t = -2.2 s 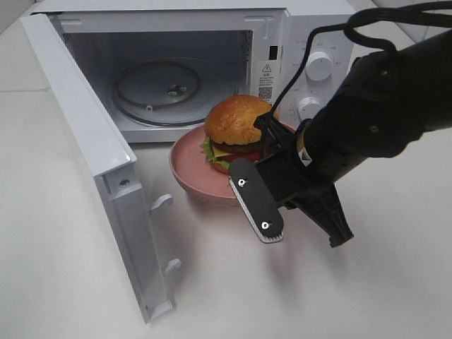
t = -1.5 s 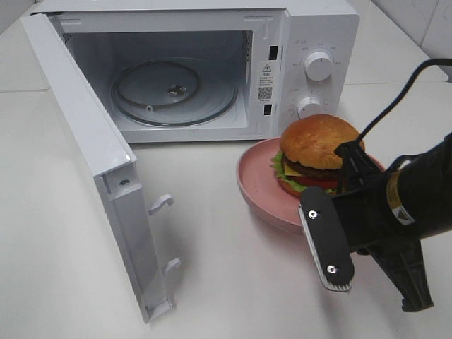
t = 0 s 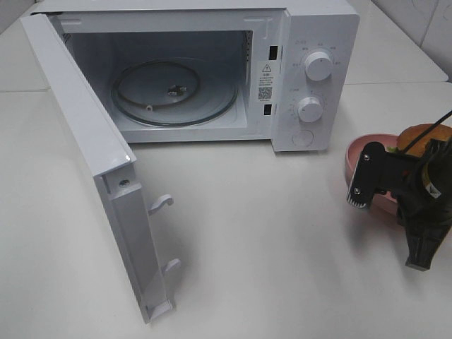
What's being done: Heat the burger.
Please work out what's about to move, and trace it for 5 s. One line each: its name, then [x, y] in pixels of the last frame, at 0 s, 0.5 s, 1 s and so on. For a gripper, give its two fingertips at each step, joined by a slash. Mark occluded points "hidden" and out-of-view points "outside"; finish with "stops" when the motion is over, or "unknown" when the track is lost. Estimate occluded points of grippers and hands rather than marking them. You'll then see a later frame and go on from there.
right gripper: [401, 199]/[401, 216] [385, 195]/[393, 219] [373, 181]/[382, 210] [381, 135]/[379, 164] [395, 109]/[399, 139] outside outside outside outside outside outside

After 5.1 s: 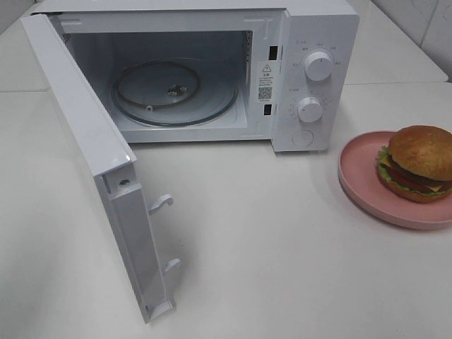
white microwave door: [97, 160] [97, 160] [134, 134] [160, 106] [162, 89] [161, 84] stops
left gripper: outside [42, 122]/[29, 95] [86, 121]/[71, 93] [147, 114]/[130, 85] [204, 109]/[186, 79] [257, 112]/[238, 83] [252, 111]/[229, 97] [181, 83]/[160, 92] outside outside outside

